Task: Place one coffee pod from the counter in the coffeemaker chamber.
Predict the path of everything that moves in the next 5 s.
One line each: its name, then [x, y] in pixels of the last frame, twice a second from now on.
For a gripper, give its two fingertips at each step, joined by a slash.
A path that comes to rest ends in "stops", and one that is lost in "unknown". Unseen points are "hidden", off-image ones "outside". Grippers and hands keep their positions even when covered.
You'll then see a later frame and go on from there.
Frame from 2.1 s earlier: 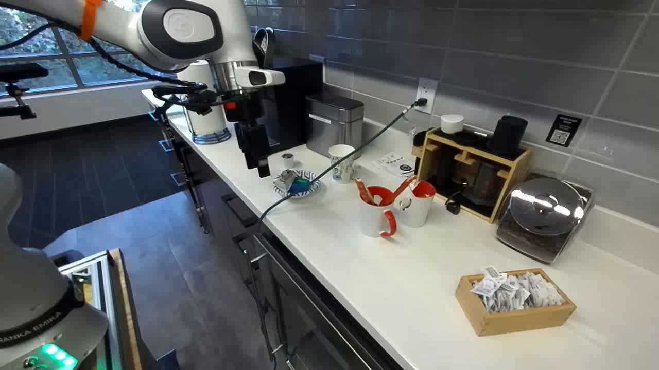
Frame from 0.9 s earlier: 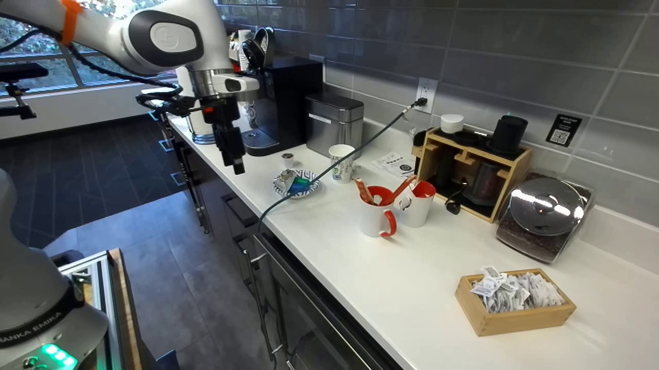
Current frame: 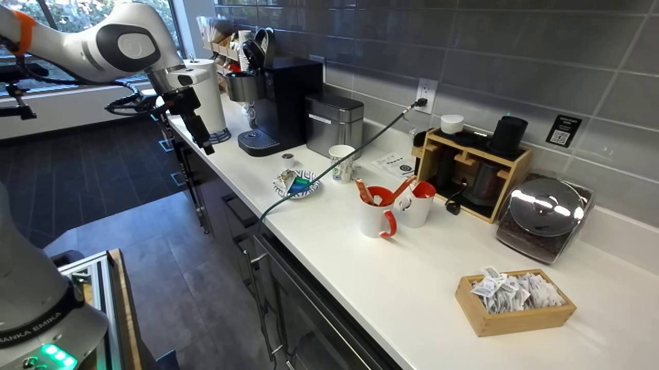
gripper: [212, 153]/[204, 148] [214, 152]/[206, 146] [245, 143]/[233, 133] [270, 141]/[254, 136] [283, 149]/[267, 148] [284, 156]/[268, 153] [294, 160]/[280, 155] [298, 156]/[284, 151] [291, 160]/[275, 155] [287, 160]/[273, 154] [293, 160]/[279, 153]

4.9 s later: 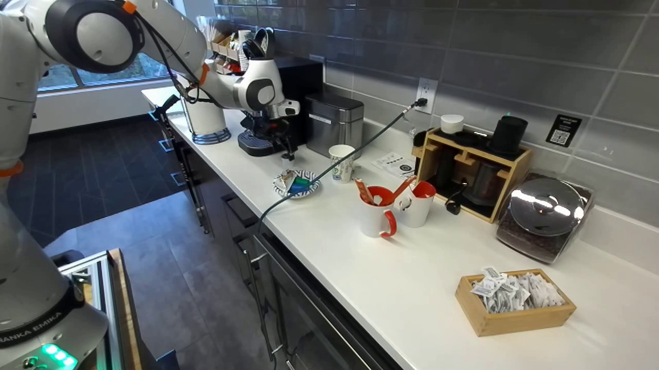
small white coffee pod: [288, 160] [288, 160] [288, 160] [288, 153] [274, 120] [244, 91] [234, 81] [207, 59] [187, 52] [179, 49] [184, 56]
gripper: [292, 159]/[278, 153] [296, 160]/[283, 153] [296, 161]/[286, 157] [295, 152]/[286, 149] [284, 119]/[273, 116] [250, 88]/[236, 83] [237, 80]/[222, 76] [212, 47]/[198, 46] [193, 50]/[179, 51] [182, 44]/[170, 46] [188, 48]/[179, 52]

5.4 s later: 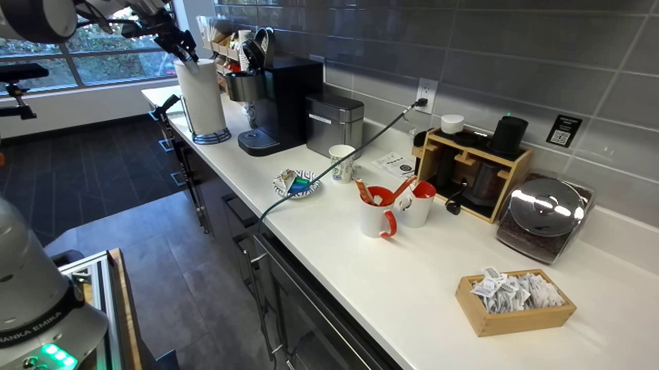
small white coffee pod: [192, 65] [207, 65] [222, 65] [232, 62] [236, 64] [240, 65] [239, 68] hidden hidden hidden hidden
gripper: [197, 60]/[187, 61] [207, 58]/[198, 60] [230, 61]/[221, 63] [237, 56]/[229, 57] [241, 58]/[234, 59] [245, 59]/[238, 61] [244, 61]/[237, 64] [242, 61]/[235, 64] [243, 62]/[234, 65] [247, 55]/[236, 61] [249, 55]/[234, 58]

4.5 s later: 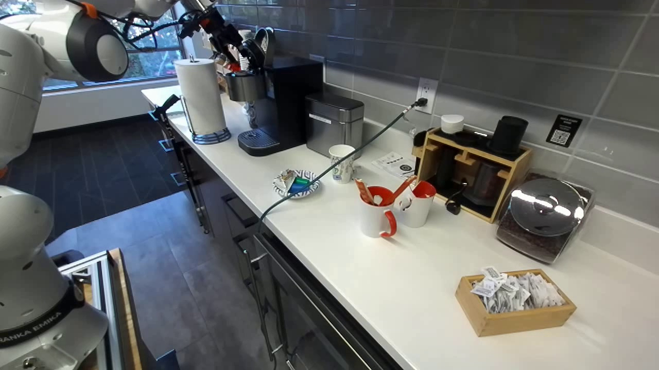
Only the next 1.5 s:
gripper: [247, 55]/[235, 61] [249, 56]/[234, 59] [250, 54]/[234, 57] [275, 52]/[259, 54]

